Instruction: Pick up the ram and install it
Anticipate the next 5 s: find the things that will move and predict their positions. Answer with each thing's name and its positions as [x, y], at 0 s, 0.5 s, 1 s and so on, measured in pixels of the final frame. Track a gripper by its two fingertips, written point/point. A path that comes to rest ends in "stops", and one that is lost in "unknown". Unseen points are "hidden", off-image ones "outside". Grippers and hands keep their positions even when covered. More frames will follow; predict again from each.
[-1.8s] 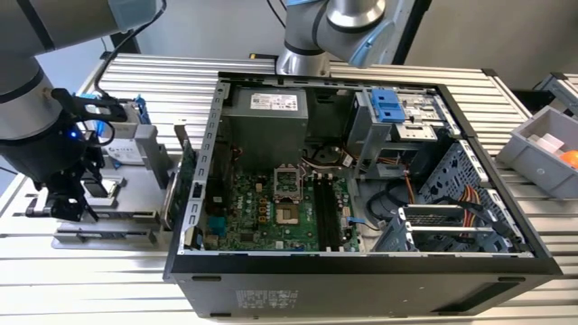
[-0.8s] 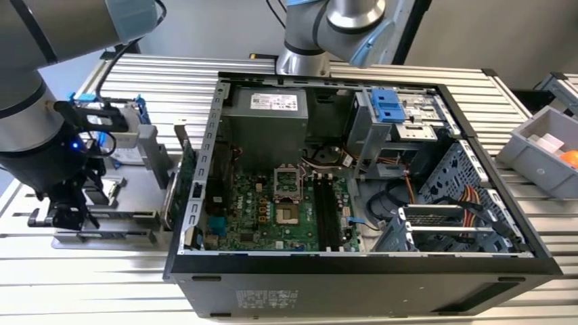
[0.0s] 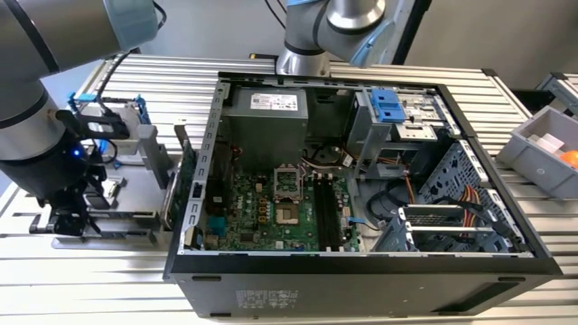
gripper: [103, 192]/[82, 244] [104, 195]/[83, 246] [105, 197]/[84, 248] [106, 199]/[85, 250] [108, 201]/[87, 252] [110, 203]/[89, 254] stops

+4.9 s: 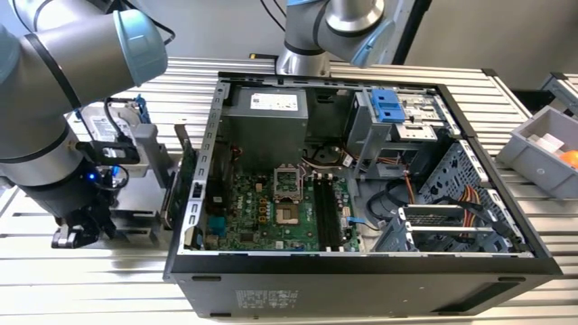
RAM stick: [104, 235] [104, 235] [103, 234] [103, 233] [103, 233] [102, 232] [100, 230] [99, 228] [97, 226] stops
gripper: [113, 207]/[92, 256] [113, 207]/[92, 257] [106, 234]/[106, 234] [106, 234]/[106, 234] [106, 234]/[106, 234] [106, 234]/[106, 234] [104, 231]/[104, 231] [102, 229]/[102, 229] [101, 227]/[101, 227] stops

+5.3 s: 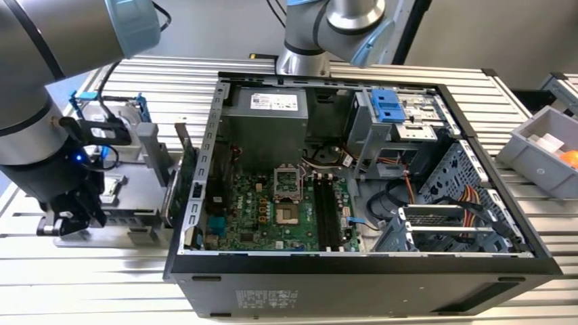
RAM stick: [93, 221] [92, 220] [91, 218] [89, 217] [88, 215] [87, 214] [86, 213] [85, 212] [83, 211] stops
gripper: [97, 223]/[97, 223] [96, 222]/[96, 222] [95, 221]/[95, 221] [94, 219]/[94, 219] [93, 218]/[93, 218] [92, 216]/[92, 216] [91, 215]/[91, 215] [90, 214]/[90, 214] [89, 213]/[89, 213] stops

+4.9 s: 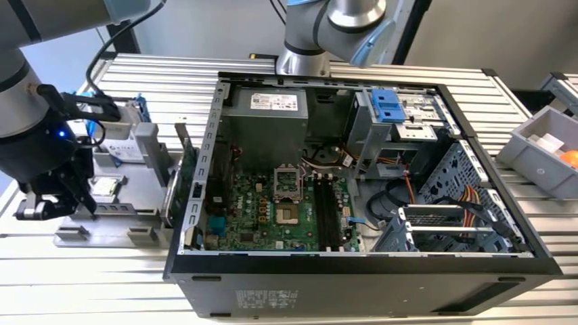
RAM stick: [81, 209] [79, 207] [78, 205] [76, 203] [75, 201] [74, 200] [73, 198] [72, 196] [71, 194] [69, 192] [68, 190]
gripper: [86, 210]/[86, 210] [85, 208]/[85, 208] [83, 206]/[83, 206] [82, 205]/[82, 205] [81, 203]/[81, 203] [80, 202]/[80, 202] [78, 200]/[78, 200] [77, 198]/[77, 198] [75, 196]/[75, 196] [74, 195]/[74, 195] [72, 192]/[72, 192]

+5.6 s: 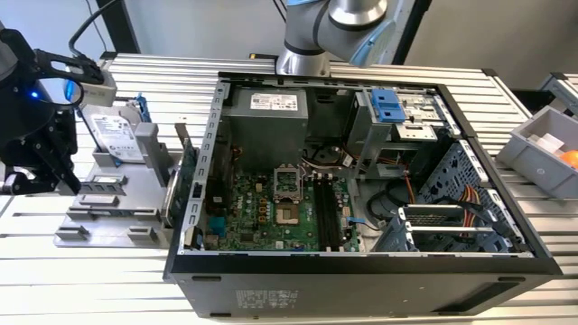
RAM stick: [66, 188] [65, 186] [64, 184] [62, 182] [61, 180] [59, 178] [57, 176] [55, 174] [54, 171] [52, 169] [50, 167]
gripper: [70, 190]/[70, 190] [68, 188]/[68, 188] [67, 186]/[67, 186] [65, 184]/[65, 184] [64, 182]/[64, 182] [62, 180]/[62, 180] [60, 178]/[60, 178] [58, 175]/[58, 175] [56, 173]/[56, 173] [55, 171]/[55, 171] [53, 168]/[53, 168]

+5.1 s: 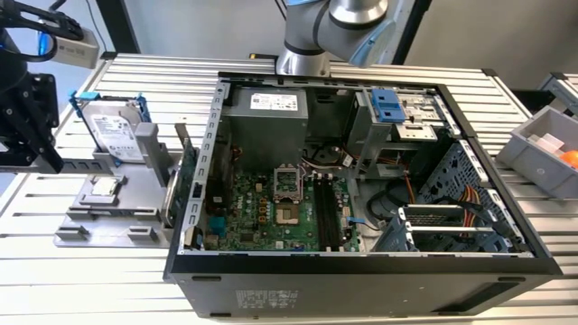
RAM stick: [50, 166] [47, 162] [45, 159] [43, 156] [43, 156] [49, 156] stops
gripper: [52, 168]/[52, 168] [49, 164]/[49, 164] [46, 160]/[46, 160] [45, 158]/[45, 158] [45, 158]/[45, 158] [51, 158]/[51, 158] stops

